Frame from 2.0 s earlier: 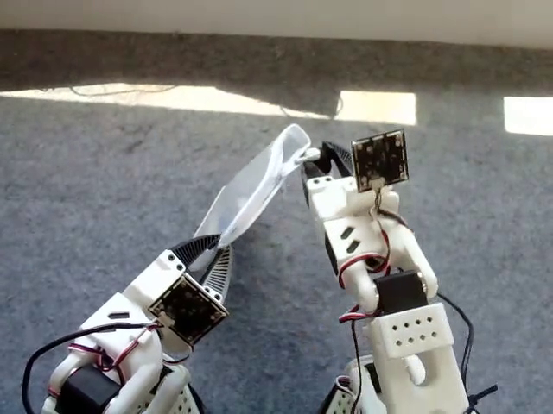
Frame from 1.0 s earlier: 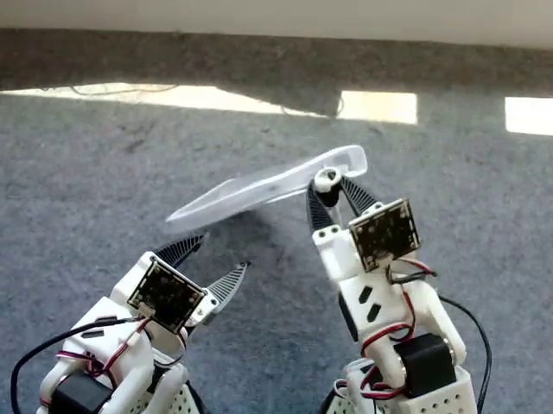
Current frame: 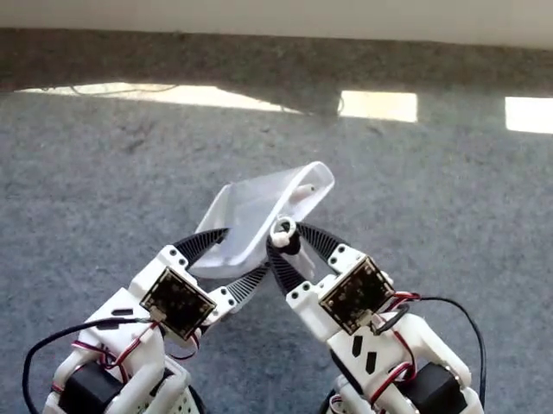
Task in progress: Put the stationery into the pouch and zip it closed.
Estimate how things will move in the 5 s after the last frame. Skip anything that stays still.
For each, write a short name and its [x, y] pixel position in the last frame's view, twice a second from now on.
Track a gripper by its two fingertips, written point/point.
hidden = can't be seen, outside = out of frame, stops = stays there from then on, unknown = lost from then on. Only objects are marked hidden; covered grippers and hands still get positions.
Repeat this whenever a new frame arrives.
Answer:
translucent zipper pouch: [257, 219] [254, 213] [252, 208] stops
white cable zipper pull: [292, 248] [282, 250] [276, 251] [277, 250] [276, 248] [271, 247] [302, 221] [307, 210] [316, 196] [326, 183] [334, 173]
left gripper: [229, 229]/[270, 264] [232, 229]/[254, 248] [233, 228]/[243, 238] stops
right gripper: [268, 235]/[296, 223] [279, 242]/[308, 224] [285, 238]/[317, 217] [276, 226]/[308, 206] [262, 227]/[289, 208] [259, 228]/[282, 211] [288, 200]/[313, 187] [293, 191]/[318, 176] [307, 169]/[331, 158] [328, 158]/[355, 151] [361, 162]/[394, 163]

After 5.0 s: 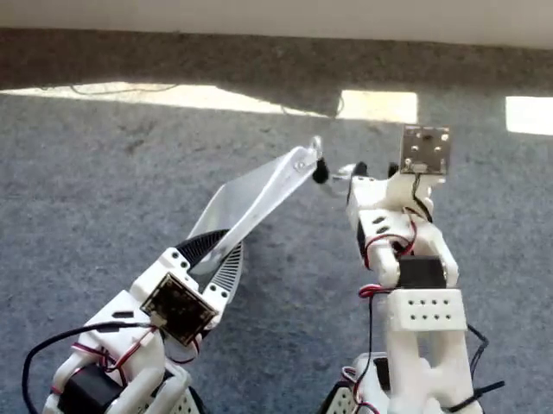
translucent zipper pouch: [251, 205] [205, 178] [184, 168] [193, 201] [213, 255] [219, 305] [202, 317] [202, 317] [202, 317] [207, 317] [216, 322]
white cable zipper pull: [334, 173] [267, 149] [241, 142] [259, 192] [288, 273] [310, 339] [306, 340] [306, 340] [306, 340] [309, 338] [320, 335]
left gripper: [231, 229]/[241, 239] [181, 202]/[195, 209] [163, 190]/[177, 197] [165, 199]/[189, 212] [167, 217]/[208, 236] [169, 231]/[223, 255] [166, 235]/[209, 252] [147, 244]/[166, 251] [141, 247]/[152, 250] [142, 248]/[153, 251] [144, 263]/[154, 265]
right gripper: [361, 162]/[394, 163] [373, 168]/[425, 169] [368, 187]/[428, 186] [361, 207]/[421, 205] [360, 221]/[419, 219] [358, 234]/[417, 233] [351, 243]/[399, 242] [348, 246]/[362, 245] [342, 269]/[350, 268] [343, 265]/[351, 264] [350, 272]/[358, 271]

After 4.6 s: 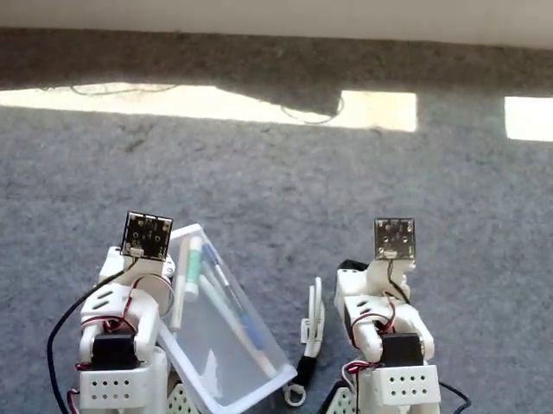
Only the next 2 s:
translucent zipper pouch: [208, 317] [218, 324] [225, 328] stops
white cable zipper pull: [309, 337] [322, 334] [330, 332] stops
left gripper: [143, 248]/[153, 251] [144, 266]/[155, 269] [145, 277]/[156, 279] stops
right gripper: [344, 262]/[352, 261] [352, 275]/[360, 273] [356, 283]/[364, 281] stops

